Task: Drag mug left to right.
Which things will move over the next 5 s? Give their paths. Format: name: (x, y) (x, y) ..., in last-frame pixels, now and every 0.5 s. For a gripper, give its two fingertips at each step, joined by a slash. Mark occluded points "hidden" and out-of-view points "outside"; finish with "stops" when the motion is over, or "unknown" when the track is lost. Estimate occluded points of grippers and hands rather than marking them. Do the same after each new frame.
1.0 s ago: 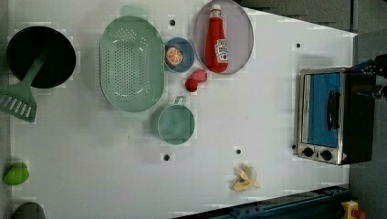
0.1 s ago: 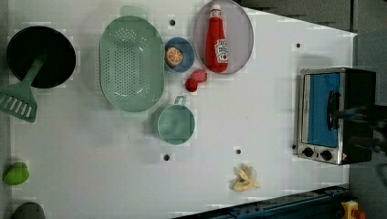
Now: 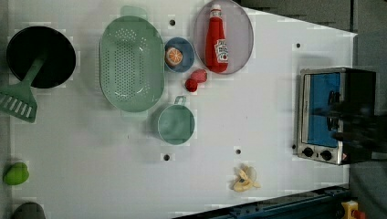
green mug: (175, 123) (175, 123) (175, 123) (175, 123) (175, 123) (180, 124) (186, 124) (202, 122) (216, 120) (228, 119) (243, 117)
black robot gripper: (312, 112)/(332, 136) (228, 138)/(226, 142) (199, 130)/(198, 134) (182, 128)/(184, 131) (175, 132)/(180, 133) (184, 127)/(187, 129) (193, 123)/(195, 124) (209, 120)/(211, 122) (222, 119)/(224, 120) (233, 118)/(236, 119) (246, 116)/(249, 117)

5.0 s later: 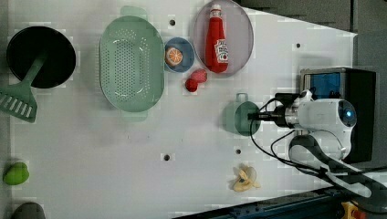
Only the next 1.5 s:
green mug: (244, 117) (254, 117) (260, 117) (261, 117)
black robot gripper: (247, 116)/(250, 117) (256, 117)/(259, 118) (263, 118)/(267, 118) (281, 111)/(285, 110)

